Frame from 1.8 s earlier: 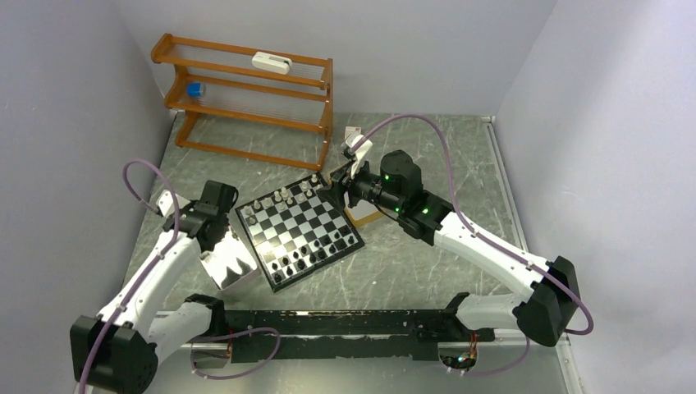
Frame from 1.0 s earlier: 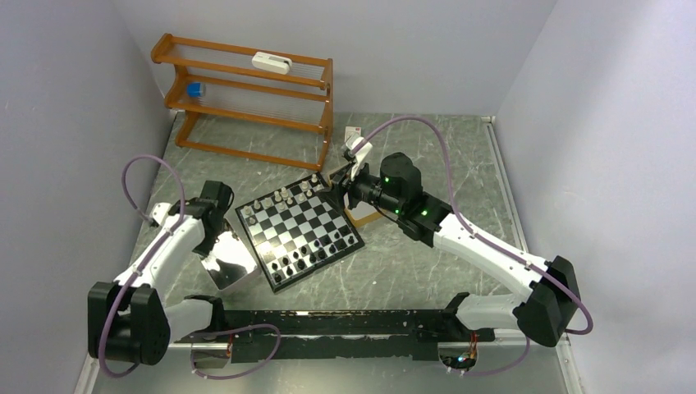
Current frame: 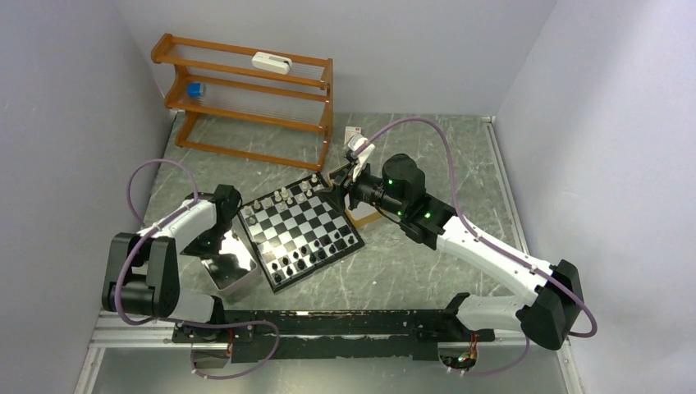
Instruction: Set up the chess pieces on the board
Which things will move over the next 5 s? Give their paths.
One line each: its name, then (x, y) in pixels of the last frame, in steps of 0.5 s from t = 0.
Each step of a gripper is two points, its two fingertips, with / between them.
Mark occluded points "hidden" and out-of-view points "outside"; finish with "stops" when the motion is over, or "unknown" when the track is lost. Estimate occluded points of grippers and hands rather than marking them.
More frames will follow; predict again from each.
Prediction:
robot's left gripper: (205, 259)/(206, 249) (203, 260)/(203, 250) (202, 255)/(202, 254) (204, 242)/(204, 241) (214, 209)/(215, 209) (262, 181)/(263, 181) (286, 194)/(287, 194) (291, 200)/(291, 201) (292, 201)/(292, 202) (292, 201)/(292, 201) (284, 190)/(285, 191)
robot's right gripper: (316, 191)/(329, 175) (316, 191)/(329, 175) (316, 191)/(328, 175) (315, 192)/(328, 176) (318, 189)/(332, 174) (310, 183)/(324, 171) (297, 189)/(309, 180) (290, 191)/(301, 184) (293, 196)/(303, 190) (293, 198)/(304, 191) (300, 201)/(313, 194)

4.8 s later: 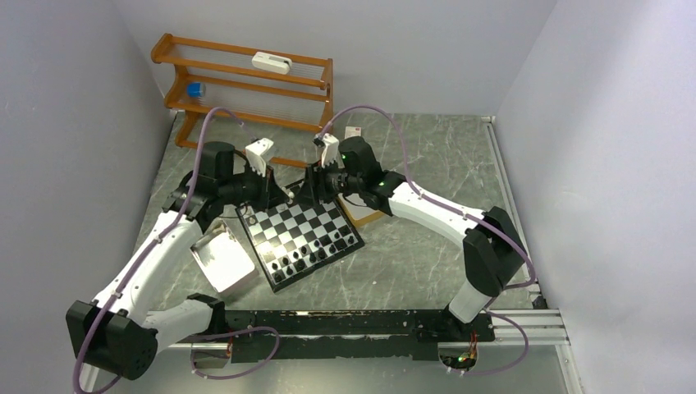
robot's left gripper: (288, 197)/(289, 198) (275, 194)/(275, 194) (266, 203)/(267, 204) (262, 218)/(262, 218) (260, 220)/(261, 221) (262, 215)/(263, 216) stops
robot's right gripper: (294, 200)/(305, 193) (313, 197)/(331, 187) (321, 194)/(345, 180) (326, 188)/(351, 173) stops

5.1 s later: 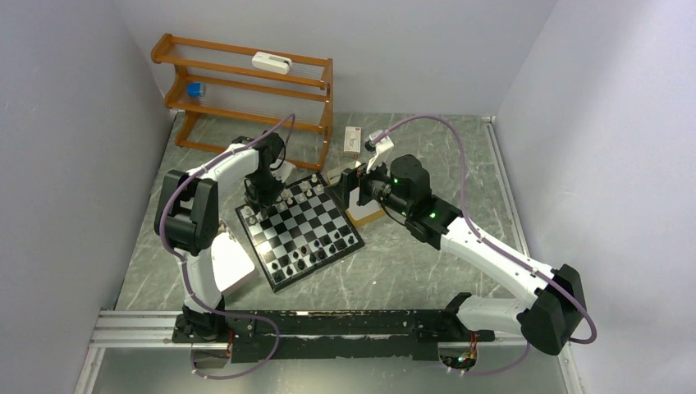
robot's left gripper: (260, 214)/(266, 218) (257, 194)/(265, 198) (212, 204)/(221, 200) (220, 248)/(225, 241) (220, 245)/(224, 238) (226, 244)/(231, 237) (223, 244)/(227, 238) (221, 239)/(225, 233) (225, 240)/(229, 235) (224, 240)/(228, 235) (219, 236)/(224, 232)

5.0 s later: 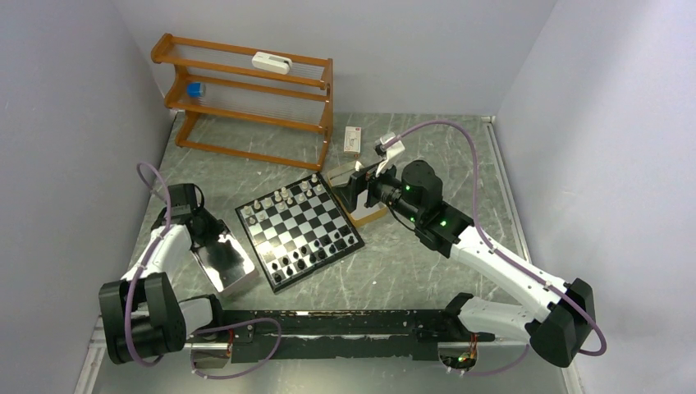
robot's left gripper: (219, 236)/(224, 232) (220, 238)/(225, 235) (221, 237)/(224, 234) (223, 236)/(224, 235) (223, 235)/(226, 233) (223, 235)/(226, 232) (222, 236)/(223, 235) (220, 229)/(221, 228) (230, 215)/(231, 214) (195, 204)/(206, 196) (161, 193)/(171, 182)
robot's right gripper: (333, 186)/(359, 170) (333, 187)/(359, 170) (333, 187)/(360, 171) (334, 187)/(360, 171) (335, 186)/(362, 169) (336, 186)/(362, 170) (336, 186)/(362, 169) (337, 183)/(365, 168) (316, 188)/(336, 176) (321, 183)/(342, 170) (333, 183)/(357, 167)

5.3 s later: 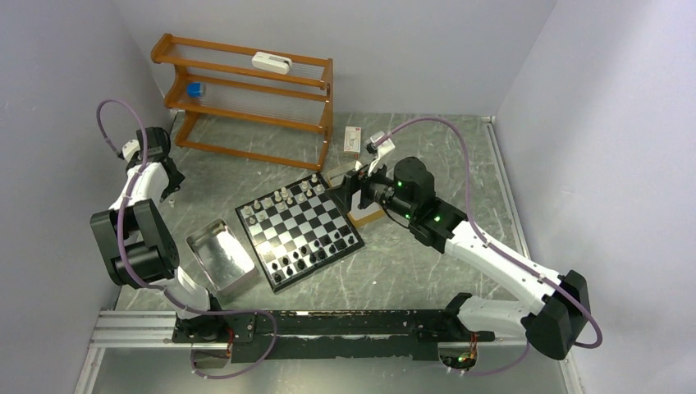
robot's left gripper: (163, 197)/(173, 187) (162, 208)/(173, 197) (169, 212)/(176, 204) (170, 208)/(179, 200) (154, 200)/(162, 191) (164, 198)/(172, 190) (170, 194)/(178, 187) (176, 189)/(182, 184) (184, 186)/(190, 181) (167, 191)/(176, 176) (171, 206)/(174, 194)

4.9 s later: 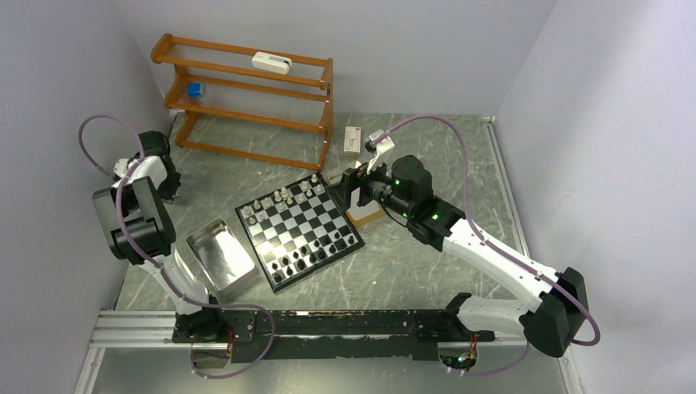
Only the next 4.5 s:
small white pawn: (176, 198) (178, 199) (181, 197) hidden hidden hidden hidden (265, 167) stops
robot's left gripper: (169, 202)/(173, 190) (173, 205)/(175, 192) (174, 201)/(176, 189) (178, 200)/(179, 194) (183, 197)/(183, 197) (195, 196)/(195, 195) (212, 183)/(212, 183) (219, 164)/(220, 161) (244, 158)/(251, 155) (258, 151)/(266, 152)

